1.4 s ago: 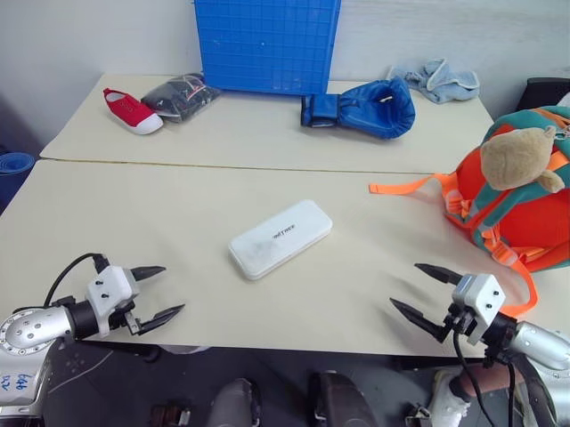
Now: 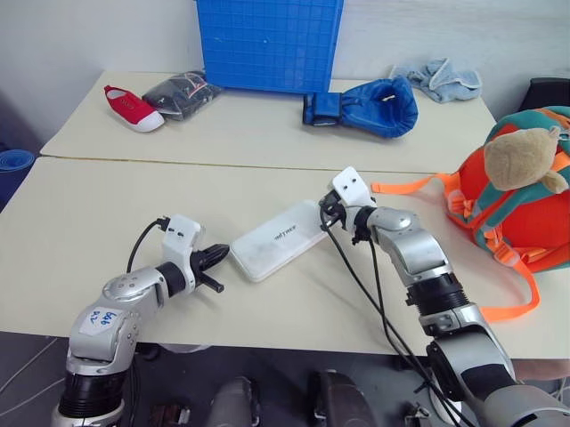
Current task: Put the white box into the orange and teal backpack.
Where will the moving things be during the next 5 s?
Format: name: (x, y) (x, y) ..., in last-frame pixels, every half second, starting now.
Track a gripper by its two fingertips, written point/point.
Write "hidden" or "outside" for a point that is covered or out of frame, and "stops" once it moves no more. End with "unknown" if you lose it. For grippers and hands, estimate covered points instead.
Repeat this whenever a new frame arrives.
white box: (282, 240) (283, 249) (287, 257) (301, 271) (308, 274) (310, 274) (312, 273) (317, 266) (322, 259) (332, 260) (312, 249)
tan plush keychain: (520, 159) (522, 160) (525, 161) (524, 160) (527, 163) (530, 167) (532, 171) (533, 169) (534, 167) (530, 163) (504, 150)
left gripper: (229, 246)/(229, 250) (229, 256)/(229, 259) (231, 259)/(231, 262) (244, 263)/(244, 267) (260, 266)/(261, 266) (274, 269)/(277, 264) (290, 269)/(297, 260) (292, 266)/(297, 262) (293, 262)/(297, 264) (297, 262)/(301, 270) (281, 255)/(285, 265)
right gripper: (324, 208)/(322, 212) (332, 228)/(330, 231) (342, 249)/(340, 252) (360, 285)/(359, 289) (367, 288)/(366, 293) (369, 280)/(368, 285) (370, 274)/(369, 278) (399, 273)/(396, 277) (428, 271)/(424, 275) (514, 225)/(475, 233) (484, 182)/(458, 190)

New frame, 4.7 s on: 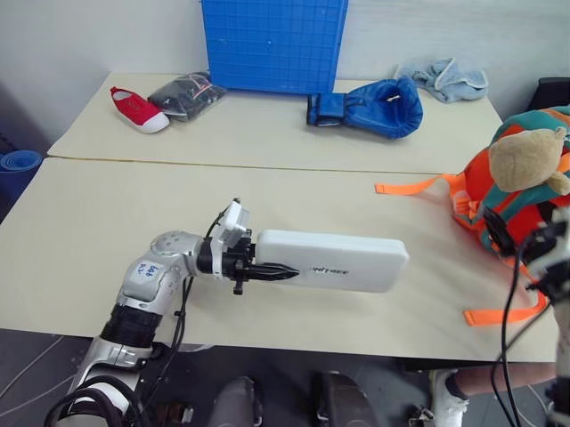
white box: (331, 261) (292, 240) (223, 212) (254, 174) (298, 163) (319, 168) (340, 173) hidden hidden hidden hidden
orange and teal backpack: (529, 194) (502, 191) (410, 222) (416, 216) (424, 209) (432, 204) (440, 199) (433, 203) (427, 205) stops
tan plush keychain: (526, 160) (466, 159) (316, 218) (373, 224) (387, 209) (396, 191) (405, 172) (403, 176) (400, 194) (399, 185) (401, 184)
left gripper: (296, 262)/(300, 272) (265, 248)/(268, 257) (207, 223)/(211, 230) (233, 191)/(237, 198) (271, 179)/(274, 187) (290, 177)/(291, 188) (308, 176)/(307, 189) (385, 186)/(378, 206) (377, 168)/(363, 212) (350, 151)/(343, 203) (385, 166)/(381, 213)
right gripper: (534, 200)/(484, 209) (446, 193)/(431, 200) (344, 278)/(337, 285) (389, 261)/(383, 267) (398, 248)/(392, 253) (399, 241)/(393, 245) (401, 233)/(394, 238) (391, 234)/(384, 238) (393, 238)/(386, 242) (391, 229)/(385, 233) (386, 232)/(379, 236)

